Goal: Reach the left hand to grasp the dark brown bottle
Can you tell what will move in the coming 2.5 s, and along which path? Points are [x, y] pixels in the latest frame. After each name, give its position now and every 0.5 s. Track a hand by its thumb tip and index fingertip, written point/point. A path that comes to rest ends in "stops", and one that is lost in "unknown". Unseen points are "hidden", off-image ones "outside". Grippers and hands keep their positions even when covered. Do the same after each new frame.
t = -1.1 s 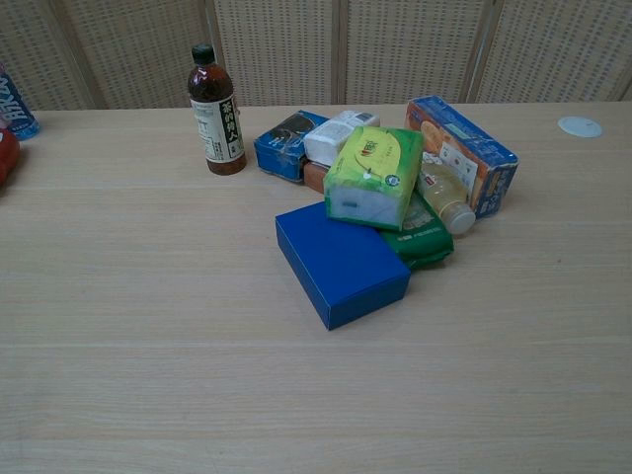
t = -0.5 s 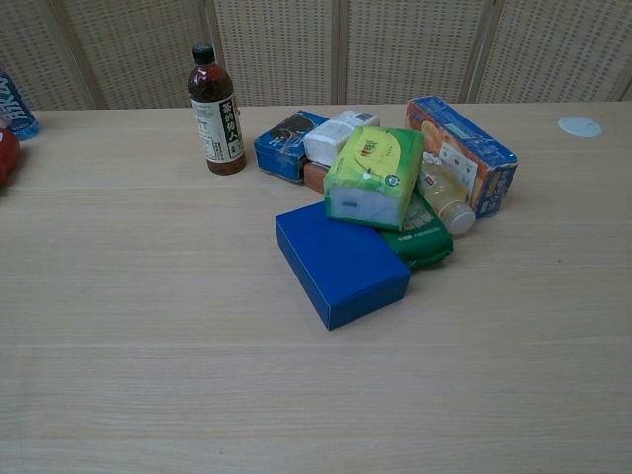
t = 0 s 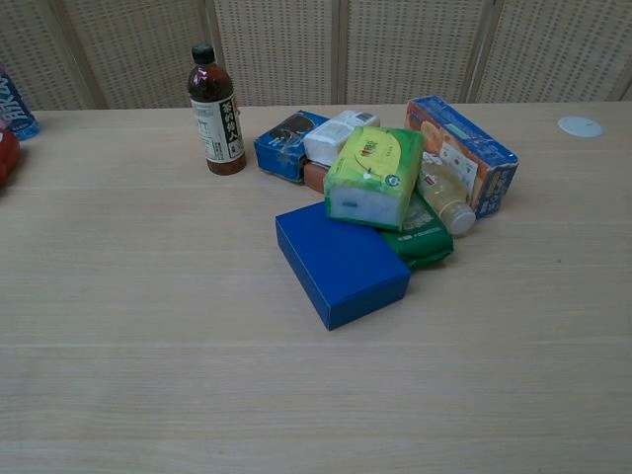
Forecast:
dark brown bottle with white label: [217, 115] [217, 115] [217, 115] [216, 115] [210, 111] [202, 72]
five-fingered robot hand: outside [150, 81]/[168, 0] [209, 118]/[235, 42] [212, 117]/[228, 70] [210, 112]/[221, 71] [202, 65]/[210, 28]

